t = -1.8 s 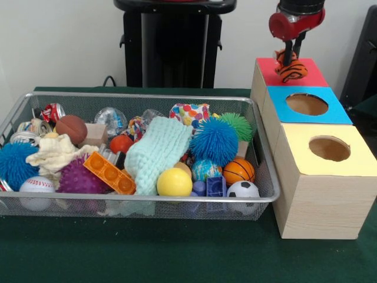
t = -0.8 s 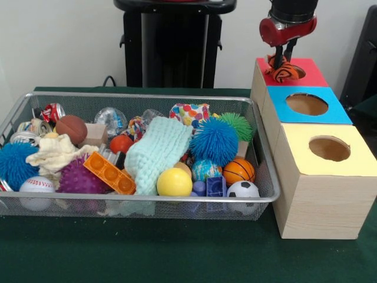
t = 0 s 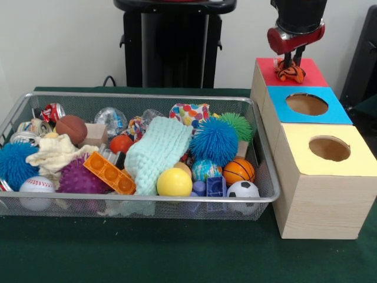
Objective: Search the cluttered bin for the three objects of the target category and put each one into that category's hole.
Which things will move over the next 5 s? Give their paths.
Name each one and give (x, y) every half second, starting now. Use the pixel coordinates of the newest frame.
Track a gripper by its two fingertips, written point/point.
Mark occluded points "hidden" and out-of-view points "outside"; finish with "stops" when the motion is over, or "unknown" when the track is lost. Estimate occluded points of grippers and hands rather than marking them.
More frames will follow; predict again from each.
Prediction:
gripper: (290, 71)/(289, 71) (294, 75)/(293, 75) (294, 81)/(293, 81) (294, 87)/(293, 88) (293, 95)/(292, 96) (292, 96)/(291, 97) (285, 92)/(284, 92) (281, 88)/(280, 88) (283, 82)/(282, 83) (289, 75)/(284, 76) (297, 71)/(282, 76)

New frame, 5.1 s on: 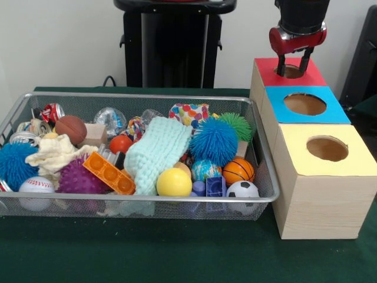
gripper: (297, 72)/(282, 76) (297, 71)/(281, 76) (297, 71)/(281, 76) (293, 64)/(285, 66) (286, 61)/(286, 61) (274, 64)/(274, 64) (234, 94)/(234, 94) (197, 110)/(197, 110) (179, 125)/(179, 125) (192, 133)/(170, 135) (186, 136)/(165, 138)

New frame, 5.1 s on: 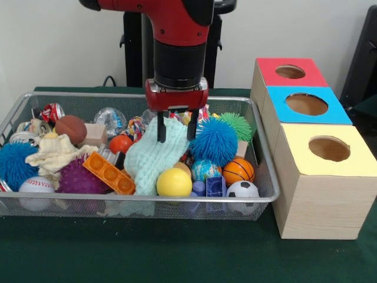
mint green cloth: (155, 157) (154, 160) (153, 163) (150, 164) (148, 162) (127, 155) (116, 151) (116, 154) (119, 159) stops
gripper: (185, 139)/(163, 141) (187, 157)/(167, 160) (183, 163)/(165, 165) (171, 162)/(171, 162) (165, 153)/(165, 153) (121, 127)/(121, 127) (90, 120)/(90, 120) (90, 124)/(90, 124) (110, 130)/(87, 130) (144, 117)/(121, 119) (197, 105)/(175, 109)

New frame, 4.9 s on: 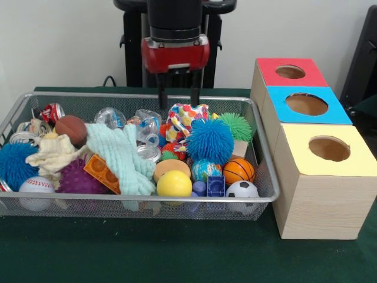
blue spiky ball: (210, 142) (210, 142) (210, 142) (208, 141) (202, 141) (197, 146) (195, 149) (191, 146) (158, 125) (123, 122) (123, 127)
polka-dot cloth: (187, 123) (187, 123) (187, 123) (186, 123) (183, 124) (181, 125) (181, 125) (180, 124) (178, 123) (160, 119) (159, 120)
clear plastic bottle: (148, 127) (148, 127) (148, 127) (148, 127) (148, 127) (148, 127) (148, 127) (148, 127) (138, 125) hidden hidden
gripper: (190, 106)/(168, 109) (219, 108)/(197, 112) (242, 123)/(223, 128) (237, 126)/(219, 131) (219, 125)/(201, 129) (213, 141)/(196, 144) (204, 153)/(204, 153) (199, 148)/(199, 148) (151, 119)/(151, 119) (110, 117)/(110, 117) (123, 129)/(105, 131)

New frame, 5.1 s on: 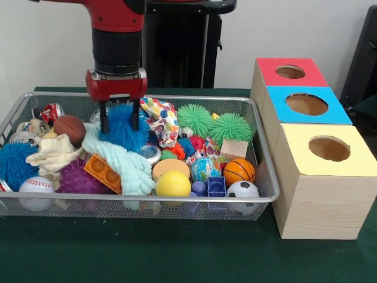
blue spiky ball: (124, 129) (138, 131) stops
gripper: (129, 131)/(108, 133) (137, 131)/(116, 134) (144, 117)/(121, 119) (187, 119)/(167, 122) (220, 130)/(203, 135) (231, 124)/(214, 131) (235, 115)/(219, 122) (239, 118)/(223, 125) (236, 123)/(221, 130) (225, 133)/(225, 133) (217, 130)/(217, 130)

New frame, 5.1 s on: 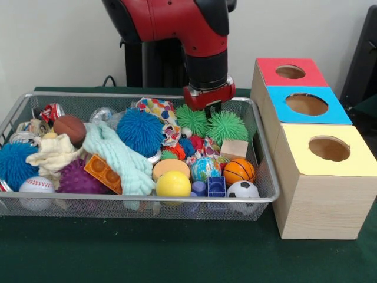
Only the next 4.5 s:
blue spiky ball: (140, 133) (139, 133) (137, 132) (134, 131) (133, 131) (129, 130) (121, 129) (113, 129) (114, 131) (119, 133)
polka-dot cloth: (160, 120) (156, 119) (149, 116) (143, 114) (142, 114) (136, 114) (121, 113) (103, 111) (111, 115) (128, 119)
green spiky ball: (227, 129) (213, 126) (191, 122) (174, 124) (173, 124) (166, 124) (154, 122) (142, 120) (149, 125) (158, 130)
crushed bottle with blue label: (105, 121) (105, 121) (104, 121) (102, 121) (102, 121) (99, 121) (92, 118) (84, 114) (86, 115) (88, 115)
clear plastic bottle: (123, 124) (122, 124) (120, 123) (117, 122) (117, 122) (112, 120) hidden hidden hidden (109, 117)
gripper: (216, 129)/(216, 129) (198, 126)/(198, 126) (175, 124)/(175, 124) (160, 122)/(160, 122) (159, 122)/(159, 122) (152, 122)/(152, 122) (132, 123)/(132, 123) (120, 121)/(120, 121) (127, 126)/(127, 126) (141, 132)/(141, 132)

